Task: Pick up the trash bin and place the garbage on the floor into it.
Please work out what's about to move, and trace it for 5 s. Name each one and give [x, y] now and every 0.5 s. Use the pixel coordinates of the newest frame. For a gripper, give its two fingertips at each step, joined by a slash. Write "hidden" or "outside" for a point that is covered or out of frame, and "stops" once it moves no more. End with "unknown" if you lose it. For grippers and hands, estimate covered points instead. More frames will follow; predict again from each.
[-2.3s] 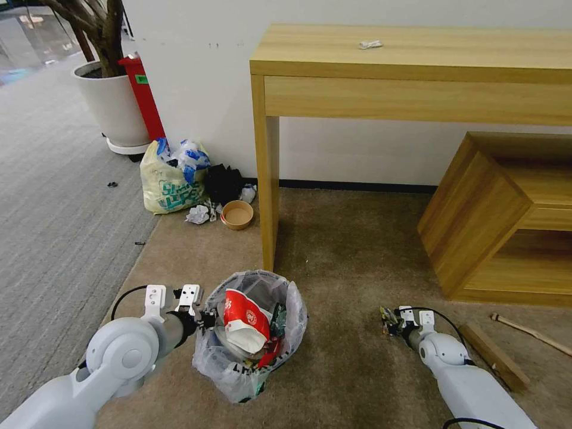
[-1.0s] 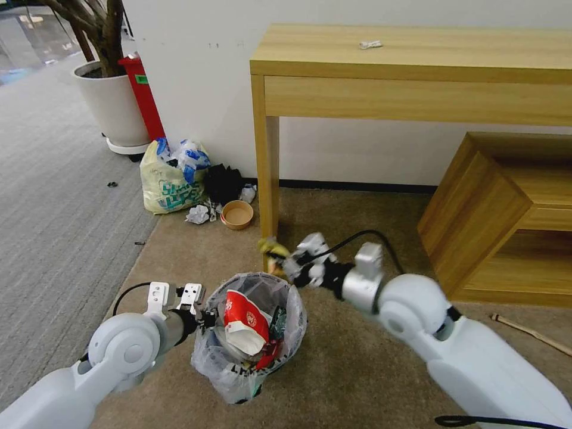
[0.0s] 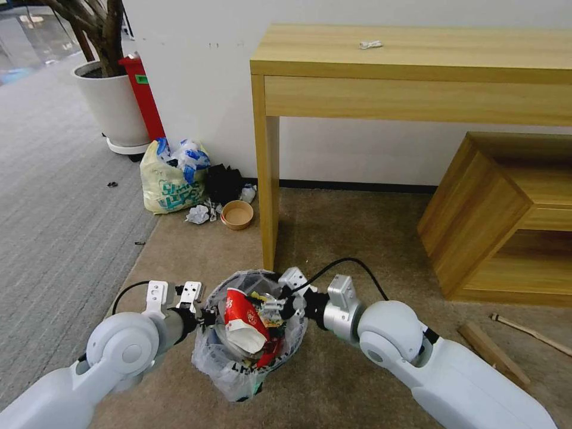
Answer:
trash bin with plastic liner: [250, 333] [251, 338] [252, 339] [252, 341] [254, 343] stops
yellow snack wrapper: [266, 307] [269, 315] [271, 315] [272, 317] [275, 318] stops
flattened blue and white paper cup: hidden hidden [525, 426] hidden hidden [459, 426] [457, 426] [458, 425] [460, 424] [453, 402] [413, 299]
brown cardboard piece: [494, 357] [494, 357] [494, 357] [487, 357] [462, 357] [442, 357] stops
thin wooden stick: [537, 336] [537, 336] [537, 336] [532, 337] [513, 339] [492, 340] stops
robot's left gripper: [221, 310]/[221, 310] [220, 313]/[220, 313] [222, 316]/[222, 316] [222, 317]/[222, 317] [223, 320]/[223, 320] stops
robot's right gripper: [267, 274]/[247, 297] [352, 259]/[318, 275] [404, 283]/[367, 292] [434, 291]/[394, 297] [436, 310]/[397, 317] [446, 328]/[407, 335] [473, 392]/[435, 401] outside outside outside [438, 320]/[438, 320]

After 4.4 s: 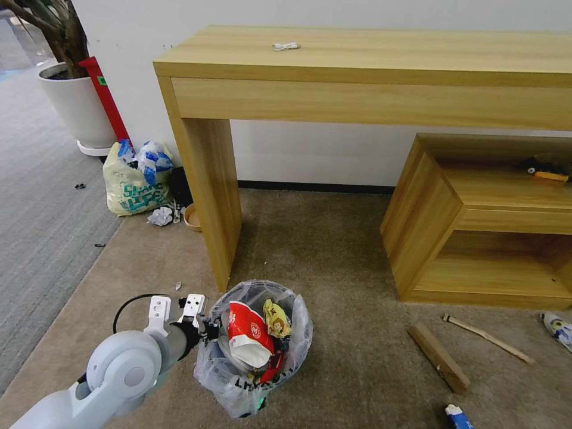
flattened blue and white paper cup: [461, 423] [421, 319] [332, 262] [257, 284] [252, 311] [260, 314] [262, 317] [263, 316] [264, 315] stops
brown cardboard piece: [439, 357] [439, 357] [439, 357] [439, 357] hidden hidden [439, 357] hidden hidden hidden [399, 357]
thin wooden stick: [489, 339] [489, 339] [489, 339] hidden [489, 339] [489, 339] [489, 339] [489, 339] [480, 339] [466, 339] [452, 339]
robot's right gripper: outside [452, 343]/[452, 343] [327, 251]/[327, 251] [255, 301]/[255, 302] [263, 318]/[263, 318] [268, 303]/[263, 324] [292, 273]/[277, 319] [325, 250]/[295, 281] [398, 272]/[363, 291] [426, 288]/[390, 303] [431, 326]/[400, 338]

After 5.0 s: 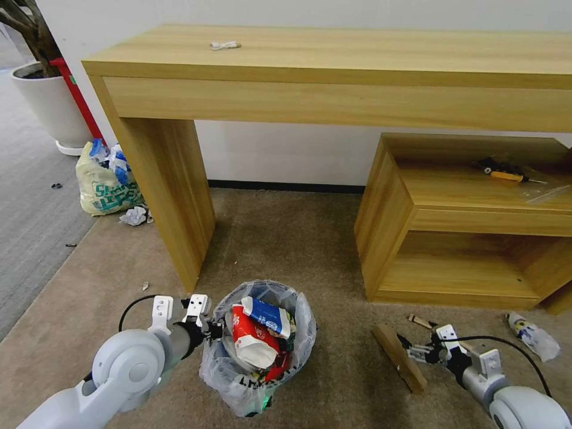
brown cardboard piece: [399, 357] [399, 357] [398, 337] [397, 311] [342, 230] [263, 273] [250, 306] [251, 313] [253, 317] [255, 320] [257, 323]
robot's right gripper: [431, 326]/[400, 338] [430, 356]/[401, 366] [409, 359]/[396, 363] [394, 331]/[394, 331] [334, 249]/[334, 249] [260, 300]/[260, 300] [254, 336]/[254, 336] [261, 326]/[255, 337] [288, 293]/[268, 325] [333, 263]/[304, 288] [402, 287]/[368, 303]

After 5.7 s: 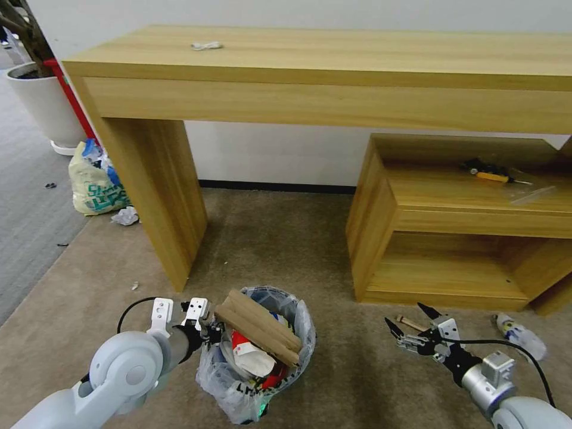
crushed red soda can: hidden hidden hidden hidden hidden hidden hidden hidden hidden [447, 374] [377, 285]
thin wooden stick: [438, 340] [416, 339] [397, 339] [388, 339] stops
robot's right gripper: [420, 305]/[387, 320] [432, 310]/[399, 325] [439, 317]/[406, 332] [463, 391]/[431, 414] outside outside outside outside outside [451, 380]/[447, 383] [370, 269]/[366, 273]

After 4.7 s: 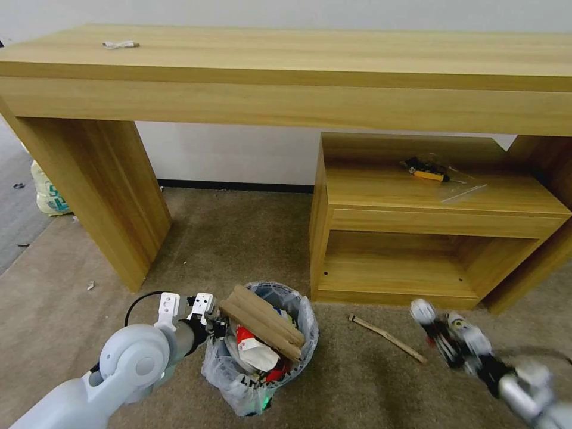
trash bin with plastic liner: [260, 346] [256, 340] [265, 332] [265, 331] [258, 331] [252, 332] [252, 332] [252, 332] [253, 332] stops
flattened blue and white paper cup: [270, 316] [265, 313] hidden hidden hidden [260, 301] [260, 301] [260, 301] [261, 301] stops
brown cardboard piece: [262, 323] [258, 319] [267, 309] [266, 308] [260, 310] [253, 311] [252, 311] [252, 311] [254, 311] stops
crushed red soda can: [428, 322] [342, 260] [282, 263] [280, 284] [282, 295] [283, 307] [282, 307] [282, 307] [284, 307] [286, 308] [289, 310]
robot's left gripper: [232, 321]/[232, 321] [228, 316]/[228, 316] [238, 307]/[238, 307] [237, 307]/[237, 307] [234, 306]/[234, 306] [224, 308]/[224, 308] [222, 307]/[223, 307] [223, 308]/[223, 308] [226, 308]/[226, 308] stops
robot's right gripper: [428, 324]/[424, 327] [341, 260]/[337, 264] [281, 264]/[277, 268] [282, 281]/[274, 292] [308, 262]/[284, 289] [366, 260]/[339, 279] [410, 309]/[385, 323] [415, 331]/[394, 348] [407, 334]/[391, 347] [402, 334]/[391, 342] [398, 338]/[391, 343]

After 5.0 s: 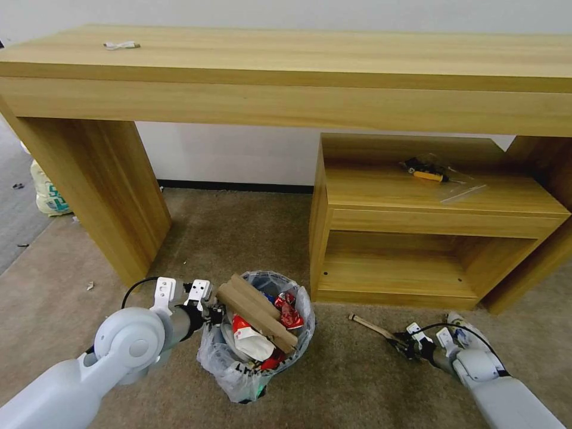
trash bin with plastic liner: [256, 334] [258, 335] [259, 336] [263, 334] [270, 327] [267, 324] [264, 323] [262, 326] stops
flattened blue and white paper cup: [265, 304] [266, 305] [267, 305] [271, 303] [277, 296] [273, 291] hidden hidden hidden hidden hidden
brown cardboard piece: [257, 314] [259, 315] [260, 315] [264, 314] [272, 307] [268, 307] [265, 304] [263, 307] stops
crushed red soda can: [289, 310] [290, 311] [291, 313] [295, 311] [302, 306] [299, 306] [296, 303] [294, 307] stops
thin wooden stick: [387, 337] [393, 324] [362, 282] [293, 244] [260, 251] [264, 271] [259, 273] [255, 277] [251, 281] stops
robot's left gripper: [228, 309]/[229, 309] [230, 309]/[230, 309] [231, 309]/[231, 309] [236, 310]/[236, 310] [243, 301]/[243, 301] [240, 297]/[240, 297] [236, 297]/[236, 297] [234, 299]/[234, 299] [232, 305]/[233, 305] stops
robot's right gripper: [398, 338]/[391, 343] [397, 332]/[397, 333] [363, 283]/[363, 283] [296, 240]/[296, 240] [266, 260]/[265, 260] [269, 276]/[268, 277] [278, 267]/[263, 280] [300, 244]/[269, 268] [347, 259]/[315, 274] [405, 271]/[367, 279] [417, 278]/[379, 285]

